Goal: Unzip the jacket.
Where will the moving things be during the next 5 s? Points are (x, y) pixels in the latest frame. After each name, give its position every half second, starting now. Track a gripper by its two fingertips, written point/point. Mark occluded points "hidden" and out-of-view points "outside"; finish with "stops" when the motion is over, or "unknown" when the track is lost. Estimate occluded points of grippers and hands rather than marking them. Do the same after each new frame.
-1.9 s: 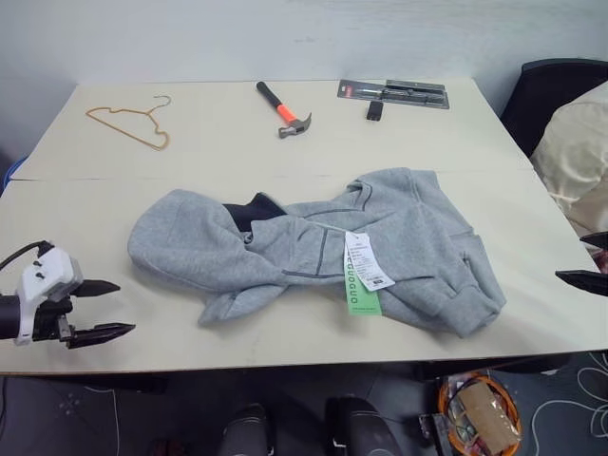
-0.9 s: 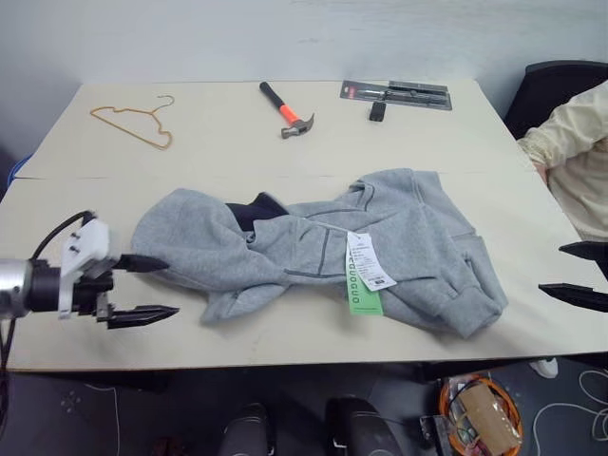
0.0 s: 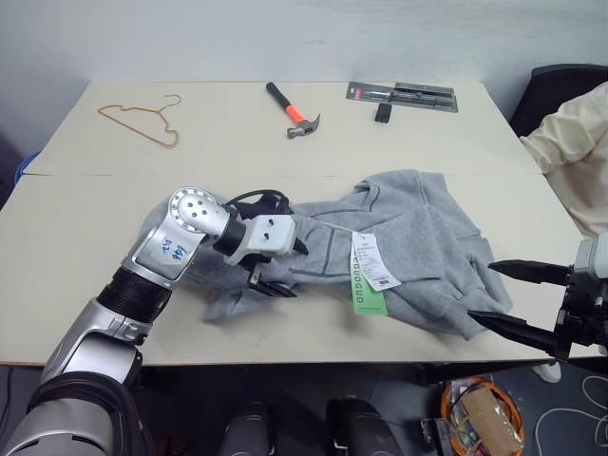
gray hooded zip jacket: (328, 253) (333, 256) (326, 258) (300, 278) (291, 286) (294, 282) (297, 279) (297, 281) (295, 285) (297, 287) (302, 292)
white and green paper tags: (367, 273) (371, 276) (324, 298) (248, 345) (223, 365) (237, 364) (251, 363) (254, 376) (251, 386) (253, 387) (257, 392)
left gripper: (308, 253)/(296, 295) (295, 264)/(293, 274) (244, 283)/(240, 290) (194, 315)/(188, 322) (181, 324)/(176, 332) (189, 326)/(183, 334) (196, 329)/(190, 336) (194, 330)/(187, 347) (182, 311)/(171, 354) (211, 274)/(198, 316) (229, 250)/(220, 286)
right gripper: (487, 266)/(466, 313) (486, 255)/(464, 300) (476, 281)/(457, 326) (477, 311)/(467, 361) (473, 323)/(470, 370) (478, 307)/(477, 339) (483, 292)/(484, 308) (482, 301)/(488, 325) (472, 301)/(462, 342) (416, 353)/(395, 371) (389, 416)/(386, 440)

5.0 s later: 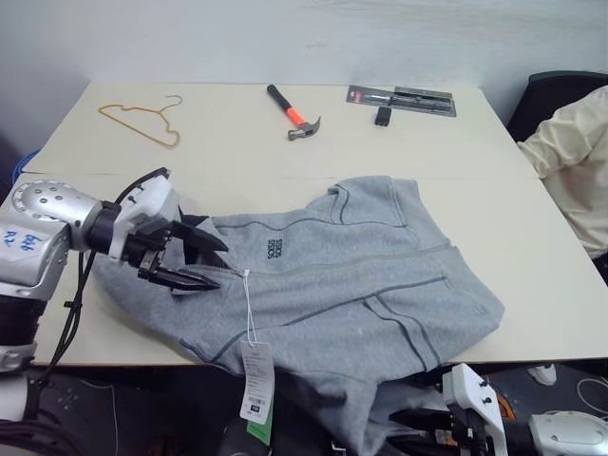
white and green paper tags: (257, 392) (247, 393) (243, 394) (242, 394) (242, 394) (254, 379) (309, 309) (345, 243) (320, 247) (310, 248) (310, 248)
left gripper: (229, 250)/(220, 286) (228, 252)/(220, 288) (210, 295)/(196, 337) (216, 340)/(204, 385) (236, 345)/(228, 385) (251, 339)/(253, 369) (297, 289)/(295, 305) (326, 242)/(319, 250) (295, 261)/(289, 269) (262, 279)/(255, 295) (242, 256)/(238, 287)
right gripper: (389, 416)/(386, 440) (377, 304)/(371, 335) (305, 283)/(308, 310) (341, 300)/(346, 333) (358, 312)/(363, 349) (361, 310)/(366, 348) (367, 297)/(369, 333) (373, 285)/(373, 319) (371, 279)/(369, 310) (354, 268)/(351, 297) (322, 252)/(317, 278)

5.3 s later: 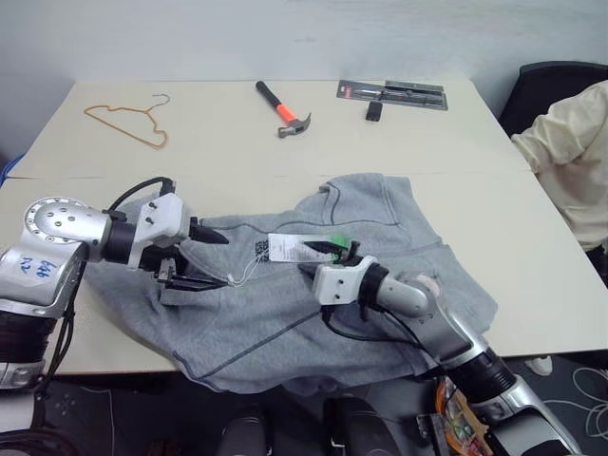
white and green paper tags: (310, 248) (305, 250) (307, 245) (309, 237) (307, 228) (314, 219) (334, 221) (454, 189) (573, 156) (511, 182) (432, 221)
left gripper: (229, 242)/(228, 283) (237, 237)/(237, 278) (243, 235)/(243, 275) (248, 233)/(247, 273) (251, 230)/(249, 270) (253, 236)/(252, 275) (257, 252)/(257, 287) (252, 253)/(254, 288) (248, 253)/(251, 289) (232, 244)/(233, 282) (217, 234)/(217, 274)
right gripper: (303, 242)/(297, 266) (293, 239)/(288, 266) (293, 238)/(290, 260) (296, 234)/(294, 254) (297, 226)/(295, 245) (307, 229)/(309, 236) (336, 221)/(337, 229) (460, 190)/(460, 197) (583, 158)/(583, 164) (552, 194)/(542, 214) (497, 239)/(476, 265)

